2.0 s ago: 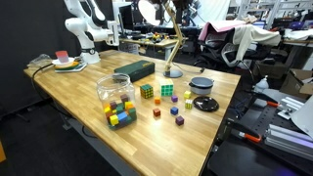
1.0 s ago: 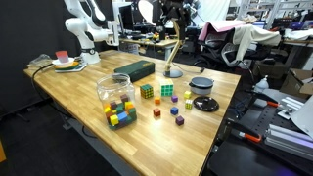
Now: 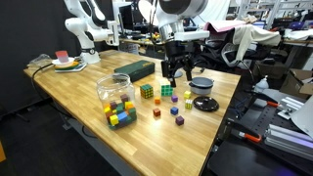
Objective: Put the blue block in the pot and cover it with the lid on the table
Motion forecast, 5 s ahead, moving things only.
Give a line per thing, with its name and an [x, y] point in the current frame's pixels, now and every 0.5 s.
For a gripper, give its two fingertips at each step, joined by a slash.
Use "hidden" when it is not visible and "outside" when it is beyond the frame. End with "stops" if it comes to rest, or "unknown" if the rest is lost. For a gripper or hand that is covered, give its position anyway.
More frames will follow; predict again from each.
blue block: [174, 111] [174, 111] [174, 111] [174, 111] [174, 111] [174, 111] [174, 111] [173, 111] [174, 101] [176, 91] [185, 77]
gripper: [189, 81]/[175, 87] [188, 83]/[175, 90] [185, 102]/[173, 109] [181, 105]/[170, 112] [180, 104]/[170, 112] [180, 106]/[171, 115] [179, 107]/[171, 114] [177, 111]/[174, 114] [177, 108]/[174, 110] [180, 92]/[176, 93] [190, 78]/[185, 78]

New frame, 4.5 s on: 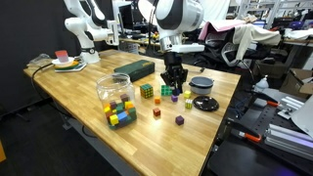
blue block: [176, 92] [185, 77] [187, 75] [190, 67] [194, 72] [198, 77] hidden hidden hidden hidden hidden
gripper: [180, 94]/[176, 95] [189, 78]/[184, 78] [190, 78]/[185, 78] [193, 69]/[188, 69] [199, 77]/[194, 77] [200, 80]/[195, 79] [202, 83]/[197, 82] [207, 83]/[194, 81] [206, 74]/[191, 72] [213, 74]/[195, 74] [215, 74]/[197, 74]

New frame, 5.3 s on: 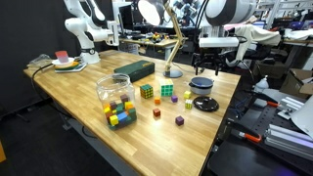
black pot lid: [206, 104] [206, 104] [206, 104] [206, 104] [206, 104] [207, 104] [209, 102] [210, 96] [208, 85] [205, 74] [204, 67]
gripper: [215, 75]/[197, 75] [219, 87]/[201, 89] [215, 93]/[198, 95] [215, 96]/[198, 98] [218, 98]/[201, 100] [214, 100]/[205, 101] [213, 100]/[207, 100] [217, 93]/[210, 93] [214, 73]/[207, 74] [208, 64]/[202, 63] [208, 64]/[202, 64]

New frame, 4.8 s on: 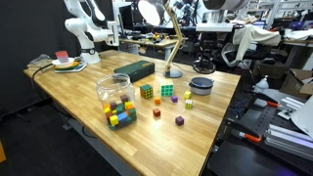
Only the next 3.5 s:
black pot lid: [204, 67] [204, 68] [203, 70] [203, 74] [202, 76] [202, 80] stops
gripper: [208, 64]/[202, 64] [208, 65]/[202, 65] [207, 68]/[201, 68] [206, 71]/[200, 71] [206, 74]/[201, 74] [206, 77]/[200, 78] [208, 75]/[197, 76] [210, 72]/[193, 73]

